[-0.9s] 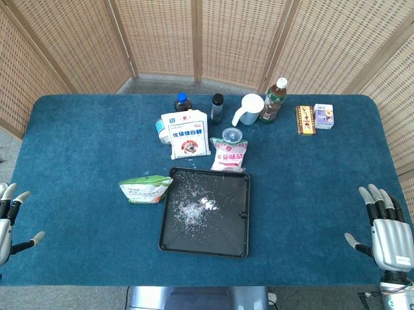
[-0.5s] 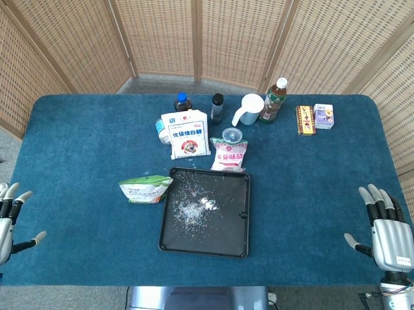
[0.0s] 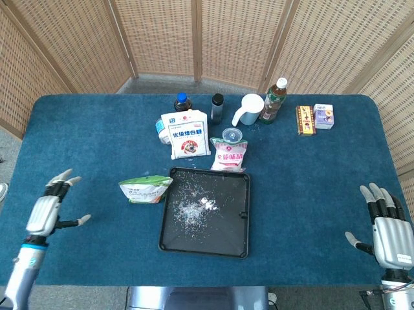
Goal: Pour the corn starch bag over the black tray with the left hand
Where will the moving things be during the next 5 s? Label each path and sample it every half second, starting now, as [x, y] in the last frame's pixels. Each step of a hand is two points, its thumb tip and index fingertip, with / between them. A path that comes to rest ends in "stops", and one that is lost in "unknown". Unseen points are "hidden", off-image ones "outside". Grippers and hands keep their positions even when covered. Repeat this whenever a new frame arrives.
green and white corn starch bag: [146, 189] [146, 189] [146, 191] [142, 191] [150, 190] [166, 188] [165, 189] [163, 185] [171, 183] [170, 184] [148, 182]
left robot hand: [90, 216]/[80, 178] [134, 211]/[129, 174] [146, 203]/[144, 180] [136, 198]/[135, 186] [138, 195]/[141, 182] [145, 180]/[154, 172] [134, 165]/[166, 178] [130, 162]/[164, 174] [132, 166]/[166, 177] [140, 184]/[156, 176] [132, 193]/[135, 178]
right robot hand: [347, 233]/[362, 187] [351, 232]/[367, 186] [350, 232]/[366, 186] [348, 233]/[364, 187] [349, 232]/[366, 187] [352, 232]/[369, 186] [353, 231]/[370, 185] [351, 232]/[368, 186] [350, 232]/[366, 186] [348, 233]/[365, 187] [346, 234]/[361, 188]

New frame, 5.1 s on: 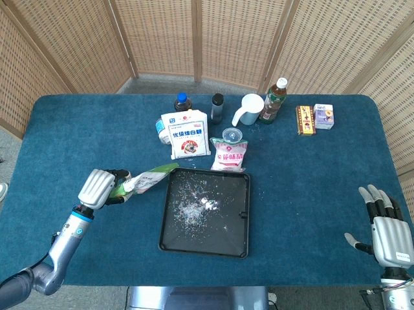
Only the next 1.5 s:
green and white corn starch bag: [143, 181] [146, 189] [159, 207] [161, 211]
left robot hand: [129, 194]/[130, 178] [137, 204]/[138, 184] [134, 212]/[130, 172] [83, 206]/[69, 164]

